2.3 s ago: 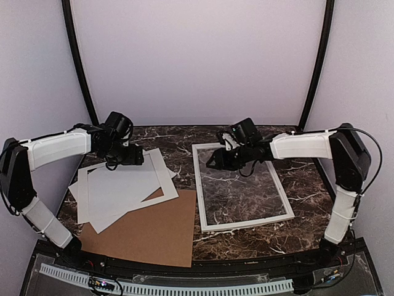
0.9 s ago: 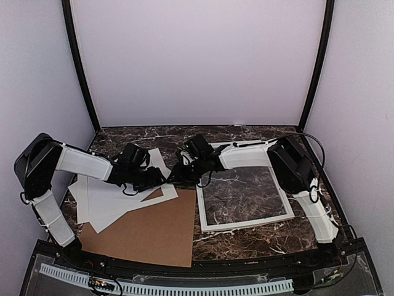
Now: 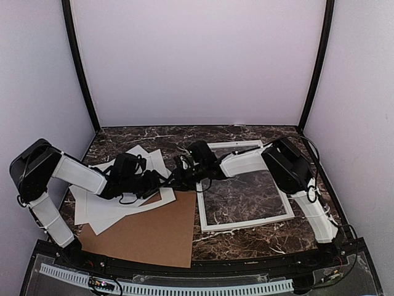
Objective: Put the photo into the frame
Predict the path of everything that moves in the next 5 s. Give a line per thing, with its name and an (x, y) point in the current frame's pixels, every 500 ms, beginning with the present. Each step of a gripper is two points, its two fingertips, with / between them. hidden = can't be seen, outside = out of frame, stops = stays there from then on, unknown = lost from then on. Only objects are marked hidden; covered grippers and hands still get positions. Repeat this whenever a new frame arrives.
white mat border: (122, 184) (134, 178) (165, 166) (191, 163) (200, 167) (202, 167) (205, 161) (216, 167) (234, 173) (238, 178) (238, 180)
robot's left gripper: (159, 189)/(168, 181) (159, 184)/(170, 176) (159, 127)/(175, 130) (170, 116)/(180, 127) (178, 133)/(179, 137) (180, 139)/(180, 140) (184, 134)/(184, 134) (206, 135)/(206, 135) (211, 154)/(212, 154) (216, 168)/(220, 163) (208, 178)/(221, 166)
robot's right gripper: (164, 186)/(168, 188) (175, 185)/(175, 185) (207, 160)/(207, 160) (239, 157)/(239, 156) (249, 158)/(249, 157) (255, 154)/(255, 153) (261, 147)/(268, 145) (289, 133)/(300, 136) (286, 137)/(297, 140) (284, 142)/(294, 145) (282, 144)/(293, 148)

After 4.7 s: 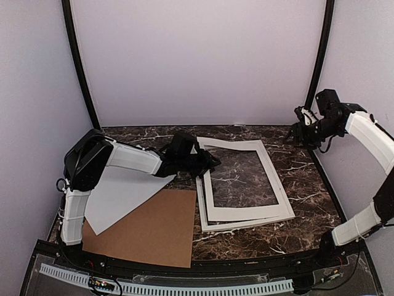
robot's left gripper: (214, 170)/(220, 163) (205, 179)/(221, 167) (202, 178)/(219, 168) (198, 177)/(217, 168) (197, 176)/(216, 169) (200, 172)/(219, 165) (201, 175)/(220, 168) (205, 176)/(223, 169) (208, 168)/(226, 164) (190, 150)/(210, 148) (183, 150)/(202, 148)
robot's right gripper: (283, 142)/(294, 146) (282, 146)/(292, 150) (280, 150)/(290, 154) (280, 151)/(290, 155) (280, 151)/(290, 155) (280, 151)/(290, 155) (280, 153)/(290, 157) (280, 154)/(290, 158) (278, 164)/(289, 167) (266, 162)/(282, 163) (258, 158)/(274, 158)

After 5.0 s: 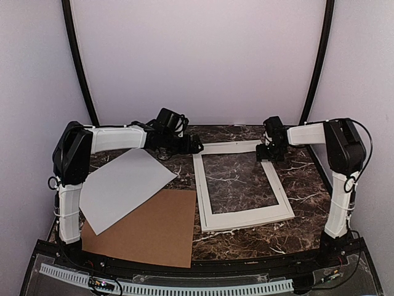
photo with white back: (121, 185) (121, 185) (121, 185) (121, 185) (121, 185) (121, 185) (121, 185) (122, 186) (169, 151) (214, 120) (228, 124)
robot's left gripper: (183, 150)/(202, 148) (183, 152)/(202, 150) (183, 154)/(202, 152) (173, 148)/(193, 147) (115, 148)/(133, 140) (112, 162)/(129, 155) (110, 163)/(127, 155) (107, 156)/(125, 147) (120, 132)/(135, 126) (156, 104)/(171, 107) (200, 116)/(219, 124)
robot's right gripper: (257, 158)/(273, 158) (260, 158)/(273, 158) (260, 159)/(273, 158) (259, 150)/(275, 150) (200, 160)/(214, 160) (170, 176)/(183, 179) (167, 176)/(177, 179) (172, 175)/(172, 175) (198, 122)/(199, 122) (234, 83)/(235, 83) (236, 72)/(236, 73)

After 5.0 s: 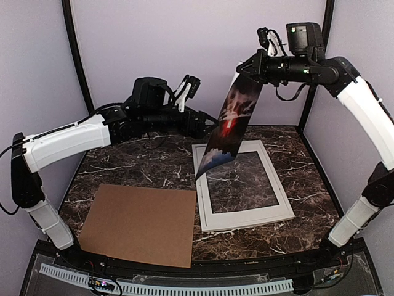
photo with white back: (228, 124) (214, 131) (222, 139) (227, 154) (232, 169) (236, 182) stops
robot's left gripper: (199, 115)/(218, 123) (154, 95)/(177, 101) (131, 93)/(156, 99) (149, 111)/(172, 119) (171, 153)/(190, 160) (184, 179)/(200, 181) (184, 183)/(201, 184) (183, 178)/(201, 179) (185, 182)/(201, 182) (189, 191)/(204, 191) (197, 199)/(210, 200)
robot's right gripper: (237, 70)/(237, 70) (221, 79)/(221, 79) (261, 91)/(261, 91) (275, 150)/(275, 150) (273, 153)/(273, 153) (267, 144)/(268, 144) (262, 144)/(263, 144) (266, 145)/(267, 145) (259, 132)/(259, 132) (255, 135)/(255, 135) (254, 138)/(254, 138)

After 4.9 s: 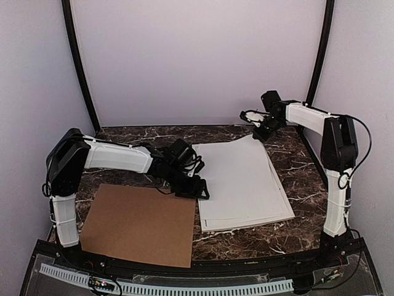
robot's left gripper: (195, 197)/(208, 198) (203, 207)/(215, 209) (210, 215)/(221, 218) (209, 213)/(221, 216) (212, 209)/(224, 212) (212, 205)/(225, 208) (212, 203)/(225, 206) (212, 202)/(226, 204) (211, 202)/(225, 205) (209, 204)/(223, 207) (213, 192)/(231, 197)
robot's right gripper: (254, 138)/(254, 138) (254, 141)/(255, 140) (255, 143)/(256, 142) (253, 142)/(256, 140) (252, 143)/(254, 141) (252, 141)/(254, 140) (253, 135)/(254, 134) (251, 136)/(256, 133) (257, 128)/(267, 123) (256, 144)/(266, 142) (258, 148)/(268, 145)

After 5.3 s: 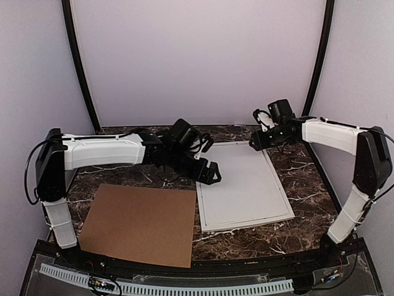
white mat border: (238, 181) (238, 181) (238, 181) (238, 181) (238, 181) (238, 181) (238, 181) (239, 181) (242, 180) (245, 179) (247, 178)
photo with white back: (238, 181) (238, 181) (238, 181) (238, 181) (238, 181) (238, 181) (238, 181) (239, 181) (242, 180) (245, 179) (247, 178)
brown backing board: (142, 222) (142, 222) (142, 222) (142, 222) (142, 222) (142, 222) (142, 222) (143, 221) (147, 216) (151, 210) (153, 206)
white picture frame: (238, 182) (238, 182) (238, 182) (238, 182) (238, 182) (238, 182) (238, 182) (239, 182) (242, 181) (245, 180) (247, 179)
robot's left gripper: (198, 173)/(219, 178) (119, 165)/(140, 163) (110, 175)/(129, 170) (112, 175)/(132, 169) (114, 176)/(133, 170) (112, 179)/(131, 173) (97, 186)/(114, 176) (95, 194)/(111, 182) (101, 192)/(113, 183) (106, 188)/(116, 179) (111, 187)/(120, 179)
robot's right gripper: (249, 144)/(261, 141) (189, 190)/(201, 184) (198, 220)/(211, 214) (211, 225)/(225, 220) (212, 224)/(225, 220) (208, 210)/(221, 207) (179, 227)/(191, 224) (184, 229)/(198, 226) (186, 222)/(199, 221) (189, 208)/(203, 210) (190, 192)/(203, 194)

